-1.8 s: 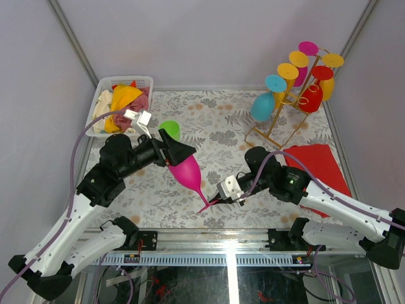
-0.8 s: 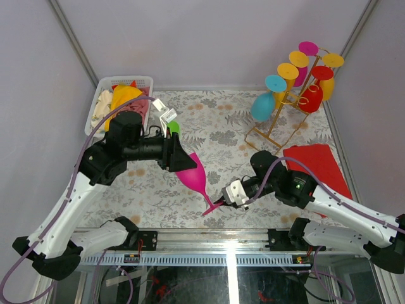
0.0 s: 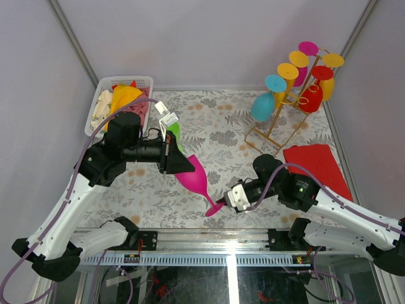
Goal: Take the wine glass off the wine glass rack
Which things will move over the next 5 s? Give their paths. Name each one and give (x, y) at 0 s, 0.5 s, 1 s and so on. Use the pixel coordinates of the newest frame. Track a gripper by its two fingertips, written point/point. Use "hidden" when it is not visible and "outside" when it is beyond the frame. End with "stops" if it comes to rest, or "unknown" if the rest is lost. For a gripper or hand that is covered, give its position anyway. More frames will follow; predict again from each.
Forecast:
pink wine glass: (194, 179) (195, 178) (194, 175) (194, 166) (197, 151) (198, 142) (197, 139) (195, 136) stops
robot's left gripper: (195, 168)/(196, 169) (195, 167)/(196, 168) (195, 168)/(195, 168) (189, 160)/(189, 160) (204, 147)/(204, 147) (206, 137)/(206, 137) (206, 137)/(206, 137) (200, 134)/(200, 134) (197, 134)/(199, 134) (197, 134)/(200, 135) (196, 126)/(206, 128)
robot's right gripper: (216, 202)/(216, 202) (217, 200)/(216, 200) (217, 199)/(215, 191) (221, 200)/(218, 178) (227, 195)/(229, 171) stops

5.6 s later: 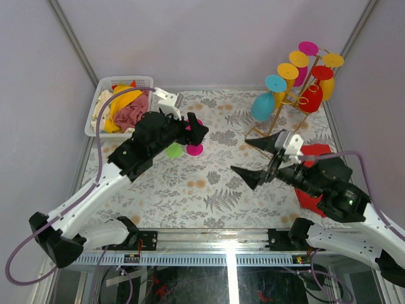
robot's left gripper: (189, 123)/(206, 127) (178, 137)/(194, 143) (179, 140)/(194, 147) (178, 140)/(193, 147) (177, 139)/(191, 148) (177, 140)/(191, 149) (175, 142)/(189, 151) (175, 142)/(188, 151) stops
robot's right gripper: (230, 164)/(244, 140) (252, 112)/(282, 96) (276, 86)/(309, 79) (316, 80)/(349, 82) (332, 79)/(357, 89) (336, 72)/(346, 84) (331, 71)/(337, 80) (329, 72)/(334, 80) (325, 75)/(331, 82) (324, 74)/(329, 81) (324, 73)/(327, 79)

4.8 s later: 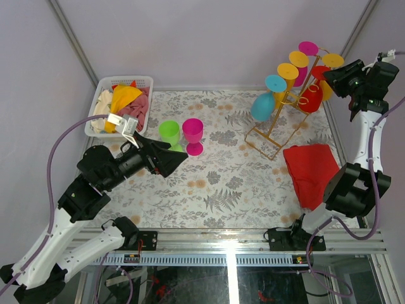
red wine glass: (314, 92) (314, 92) (321, 91) (327, 90) (331, 90) (337, 91) (338, 95) (332, 102) (316, 112) (289, 115) (269, 133)
robot's left gripper: (173, 145)/(188, 153) (173, 145)/(188, 153) (172, 144)/(187, 152) (172, 144)/(187, 152) (173, 145)/(188, 152) (173, 145)/(188, 152) (173, 145)/(188, 152) (171, 144)/(187, 149) (171, 144)/(186, 148) (171, 143)/(186, 147) (176, 142)/(190, 145)
robot's right gripper: (324, 73)/(327, 79) (326, 72)/(329, 77) (328, 74)/(329, 75) (332, 73)/(332, 73) (335, 73)/(335, 73) (338, 74)/(338, 74) (343, 76)/(343, 76) (341, 90)/(341, 90) (320, 108)/(320, 108) (293, 118)/(293, 118) (279, 136)/(279, 135)

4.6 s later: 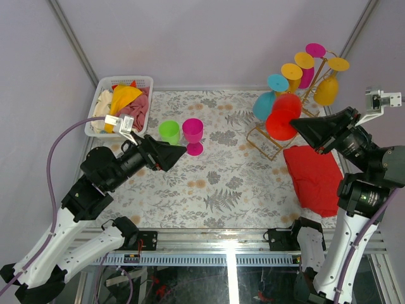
red wine glass: (284, 117) (264, 136) (238, 147) (213, 158) (208, 156) (204, 152) (201, 149) (201, 148) (196, 150) (192, 169) (199, 182)
robot's left gripper: (171, 143)/(186, 146) (177, 142)/(190, 145) (195, 144)/(206, 147) (205, 154)/(210, 157) (209, 157)/(209, 158) (207, 157)/(207, 157) (200, 151)/(200, 151) (200, 151)/(200, 151) (192, 146)/(198, 150) (171, 138)/(182, 143) (181, 142)/(195, 144)
robot's right gripper: (293, 119)/(293, 119) (278, 136)/(278, 135) (249, 146)/(249, 146) (216, 157)/(216, 157) (214, 153)/(214, 153) (213, 157)/(214, 153) (204, 167)/(206, 162) (204, 162)/(204, 162) (200, 167)/(200, 167) (207, 198)/(207, 198) (217, 208)/(217, 208)

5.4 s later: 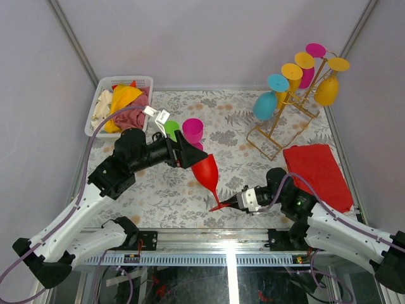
red wine glass: (207, 176) (206, 177) (205, 183) (204, 186) (202, 182) (199, 176) (182, 167) (172, 164) (170, 162) (171, 158) (171, 158)
robot's left gripper: (194, 151)/(208, 154) (201, 158)/(212, 163) (202, 169)/(208, 177) (203, 177)/(207, 182) (204, 179)/(204, 179) (202, 173)/(202, 173) (186, 158)/(186, 158) (177, 158)/(177, 158) (178, 156)/(178, 156) (179, 154)/(179, 154) (179, 152)/(181, 152)
robot's right gripper: (220, 204)/(220, 204) (220, 207)/(220, 207) (221, 209)/(221, 209) (222, 211)/(222, 211) (222, 207)/(220, 200) (223, 208)/(220, 192) (223, 204)/(223, 178) (229, 161)/(245, 141) (230, 152)/(250, 137) (230, 153)/(250, 139) (230, 155)/(250, 141)

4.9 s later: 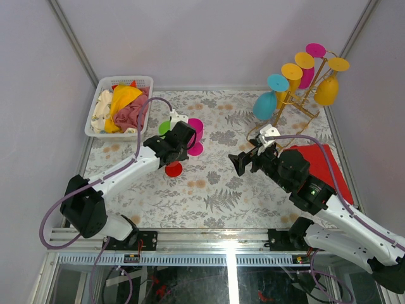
robot's left gripper: (179, 153)/(181, 153) (177, 150)/(181, 150) (168, 141)/(175, 140) (145, 137)/(168, 132) (141, 141)/(164, 136) (144, 146)/(166, 141) (149, 148)/(170, 147) (149, 147)/(171, 148) (152, 147)/(173, 148) stops
robot's right gripper: (230, 154)/(250, 140) (229, 155)/(249, 141) (231, 154)/(251, 141) (229, 136)/(251, 122) (263, 77)/(291, 70) (317, 64)/(338, 74) (341, 59)/(354, 72) (348, 64)/(356, 76) (345, 66)/(351, 75) (345, 64)/(348, 71) (348, 63)/(349, 65)

